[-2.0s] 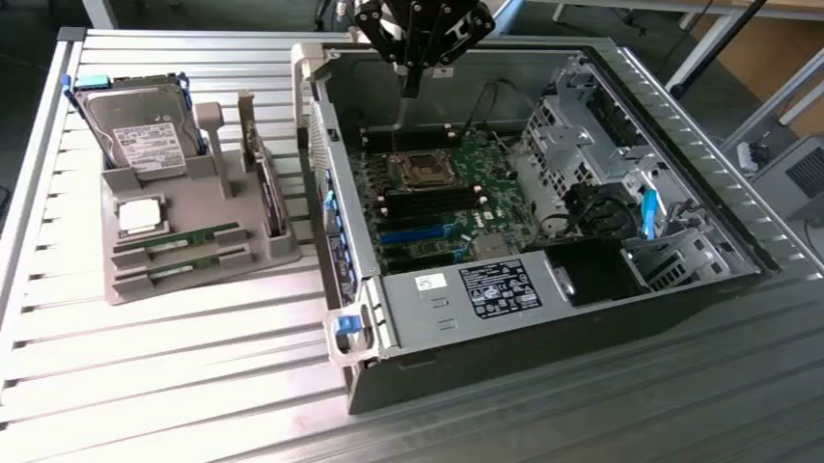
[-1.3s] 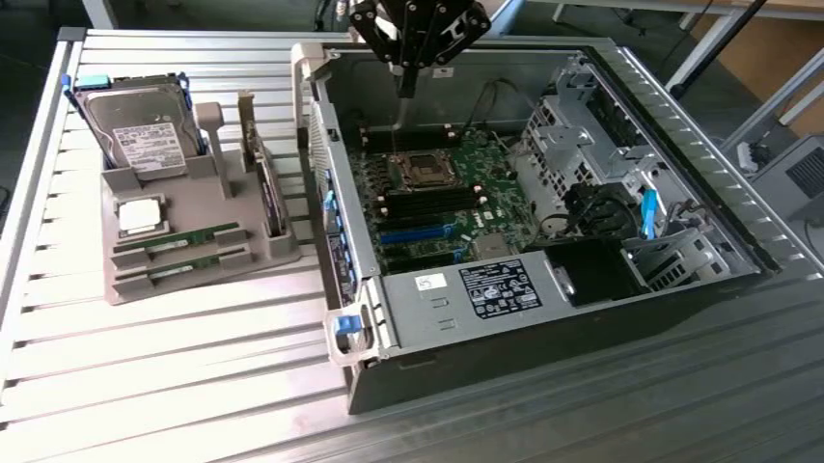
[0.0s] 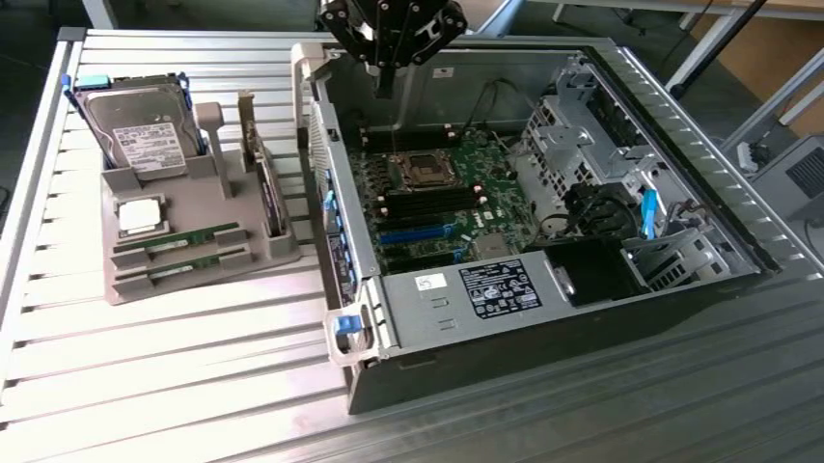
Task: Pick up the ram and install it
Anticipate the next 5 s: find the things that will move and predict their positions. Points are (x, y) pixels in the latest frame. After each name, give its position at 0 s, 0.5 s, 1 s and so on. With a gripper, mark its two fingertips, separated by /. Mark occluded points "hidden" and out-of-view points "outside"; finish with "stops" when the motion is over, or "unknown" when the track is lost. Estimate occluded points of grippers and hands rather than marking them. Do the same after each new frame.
black two-finger gripper: (381, 96)/(388, 96) (372, 96)/(378, 96) (363, 97)/(370, 97) (355, 98)/(362, 98) (347, 98)/(353, 98) (341, 98)/(348, 98) (336, 98)/(343, 98) (331, 99)/(337, 99) (324, 99)/(330, 99) (317, 99)/(323, 99) (311, 99)/(317, 99)

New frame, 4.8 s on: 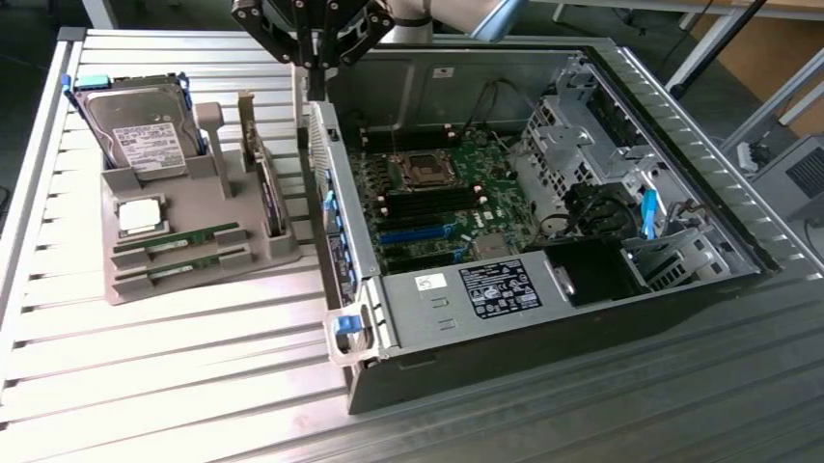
black two-finger gripper: (313, 99)/(319, 99) (307, 99)/(314, 99) (302, 99)/(308, 99) (296, 99)/(303, 99) (286, 99)/(293, 99) (276, 100)/(283, 100) (266, 100)/(272, 100) (255, 101)/(262, 101) (244, 102)/(250, 102) (232, 102)/(238, 102) (224, 102)/(231, 102)

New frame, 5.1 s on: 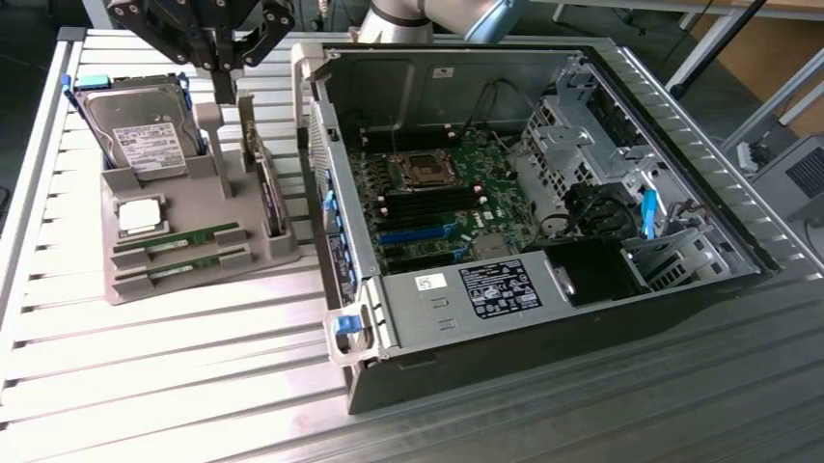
black two-finger gripper: (223, 102)/(229, 102) (212, 103)/(219, 103) (203, 103)/(210, 103) (192, 104)/(198, 103) (189, 105)/(195, 104) (185, 106)/(192, 106) (184, 109)/(191, 109) (184, 112)/(191, 112) (184, 117)/(191, 116) stops

